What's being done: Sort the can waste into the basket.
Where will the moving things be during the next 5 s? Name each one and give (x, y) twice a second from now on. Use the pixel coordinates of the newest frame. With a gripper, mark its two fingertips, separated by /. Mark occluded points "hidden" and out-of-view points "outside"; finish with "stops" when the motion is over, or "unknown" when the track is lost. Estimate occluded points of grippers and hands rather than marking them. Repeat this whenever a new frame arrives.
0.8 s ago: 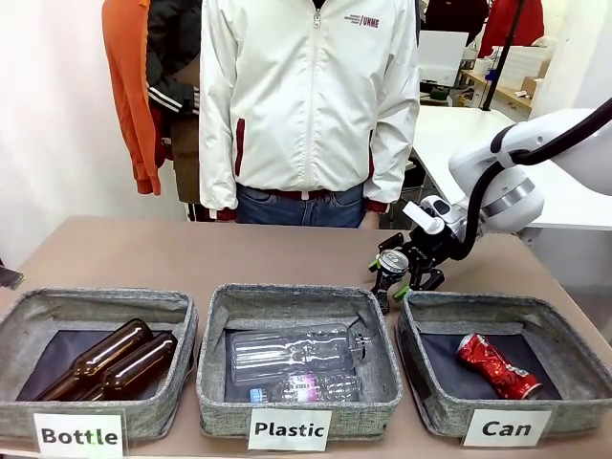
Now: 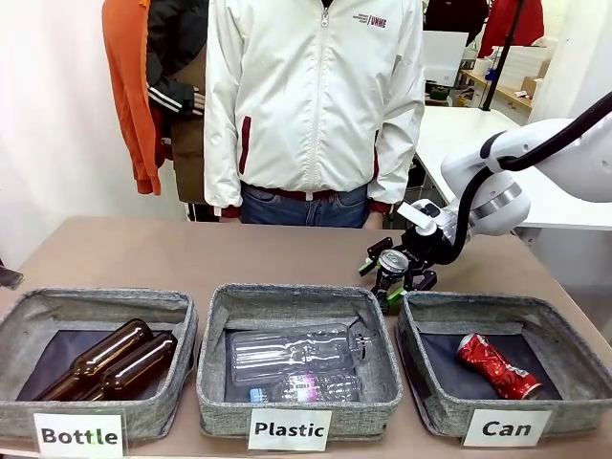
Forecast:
crushed black can: (387, 281) (387, 280) (395, 264) (402, 247) (419, 242) (471, 283) (508, 313) (511, 337) (506, 360) stops
robot's right gripper: (361, 275)/(387, 300) (367, 288)/(373, 293) (366, 283)/(376, 291) (374, 281)/(374, 281) (396, 249)/(396, 249) (453, 308)/(453, 308) (509, 333)/(509, 333) (503, 336)/(509, 349) (498, 321)/(514, 355) (463, 284)/(472, 323) (427, 247)/(433, 266)

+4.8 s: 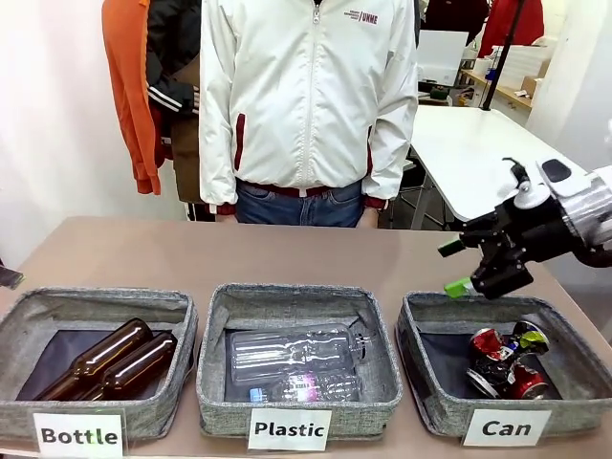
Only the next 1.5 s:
robot's right gripper: (437, 254)/(442, 287) (434, 256)/(435, 252) (439, 260)/(442, 252) (440, 261)/(442, 254)

